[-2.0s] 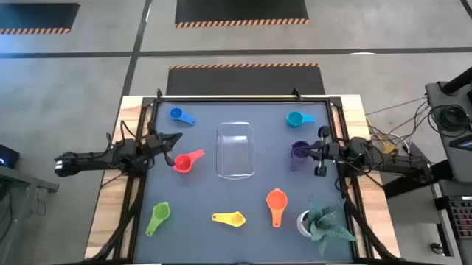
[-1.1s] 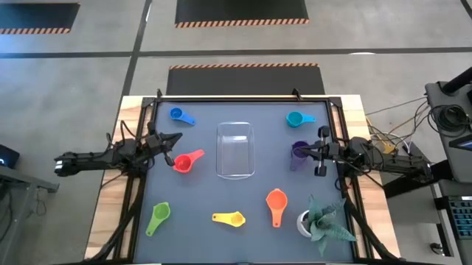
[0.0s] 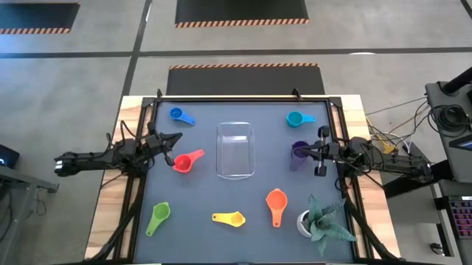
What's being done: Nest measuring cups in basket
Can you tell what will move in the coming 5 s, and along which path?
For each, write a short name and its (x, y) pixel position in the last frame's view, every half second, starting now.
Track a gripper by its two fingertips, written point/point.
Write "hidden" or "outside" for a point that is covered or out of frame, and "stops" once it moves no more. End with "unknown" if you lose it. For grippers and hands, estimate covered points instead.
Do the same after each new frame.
robot's left gripper: (183, 134)/(183, 134) (183, 135)/(183, 135) (173, 126)/(173, 126) (165, 128)/(165, 128) (173, 124)/(173, 124) (212, 126)/(212, 126) (226, 135)/(226, 135) (251, 157)/(251, 157) (262, 176)/(262, 176) (271, 183)/(271, 183) (275, 185)/(275, 185)
robot's right gripper: (301, 150)/(301, 150) (301, 150)/(301, 150) (308, 144)/(308, 144) (318, 137)/(318, 137) (314, 135)/(314, 135) stops

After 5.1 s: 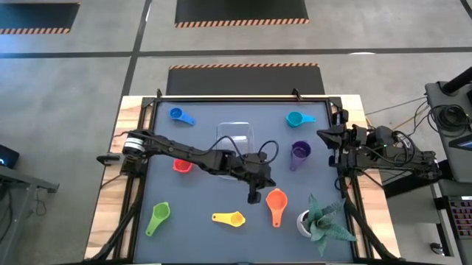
orange measuring cup: (277, 205) (277, 205) (277, 205) (277, 205) (277, 205) (277, 205) (277, 206) (277, 206) (272, 206) (272, 201) (277, 192)
robot's left gripper: (275, 186)/(275, 186) (277, 189)/(277, 190) (277, 188)/(276, 194) (277, 188)/(276, 200) (277, 185)/(277, 195) (276, 185)/(275, 195) (275, 187)/(274, 196) (274, 190)/(274, 198) (274, 193)/(274, 195) (274, 194)/(274, 194) (279, 187)/(279, 187)

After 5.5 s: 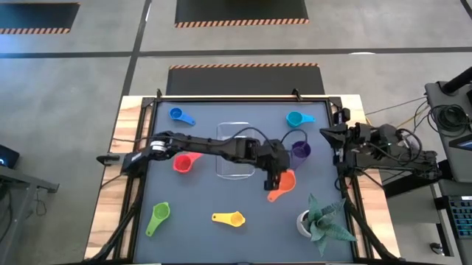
orange measuring cup: (282, 183) (288, 165) (294, 148) (295, 149) (297, 149) stops
robot's left gripper: (286, 170)/(286, 170) (290, 150)/(290, 150) (292, 135)/(292, 135) (295, 134)/(295, 134) (295, 137)/(295, 137) (296, 137)/(296, 137) (296, 137)/(296, 137) (296, 137)/(297, 139) (297, 138)/(297, 141) (295, 141)/(295, 143) (279, 139)/(279, 141)
robot's right gripper: (320, 131)/(320, 131) (336, 131)/(336, 131) stops

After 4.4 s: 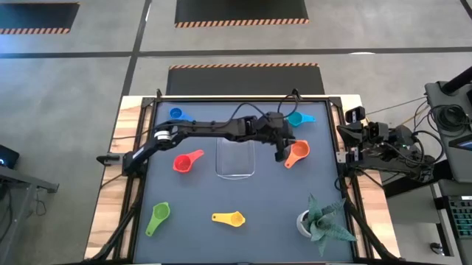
robot's left gripper: (295, 139)/(296, 142) (285, 139)/(285, 142) (249, 137)/(249, 139) (205, 149)/(205, 151) (191, 149)/(191, 151) (191, 144)/(192, 145) (193, 146)/(194, 147) (193, 149)/(194, 150) (197, 165)/(197, 166) (194, 167)/(194, 168) (185, 157)/(188, 163)

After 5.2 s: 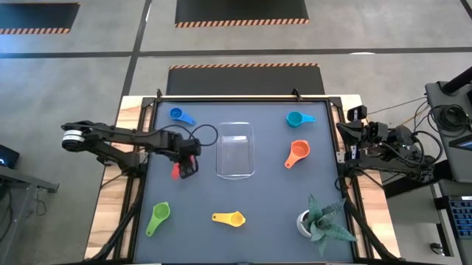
red measuring cup: (184, 162) (184, 162) (184, 160) (190, 147) (215, 130) (252, 129) (269, 131) (282, 139) (290, 145) (293, 148) (295, 149)
robot's left gripper: (187, 156)/(190, 164) (187, 159)/(190, 165) (188, 162)/(189, 162) (190, 149)/(190, 149) (219, 132)/(219, 132) (257, 132)/(257, 132) (269, 134)/(269, 134) (281, 143)/(281, 143) (294, 149)/(294, 149) (295, 152)/(295, 152) (298, 152)/(298, 153)

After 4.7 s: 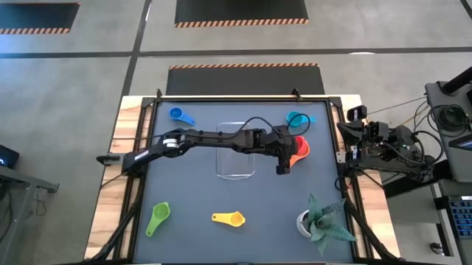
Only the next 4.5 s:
robot's left gripper: (296, 153)/(296, 153) (298, 152)/(298, 153) (297, 155)/(297, 156) (297, 154)/(297, 156) (293, 142)/(293, 143) (301, 148)/(301, 148) (307, 149)/(307, 149) stops

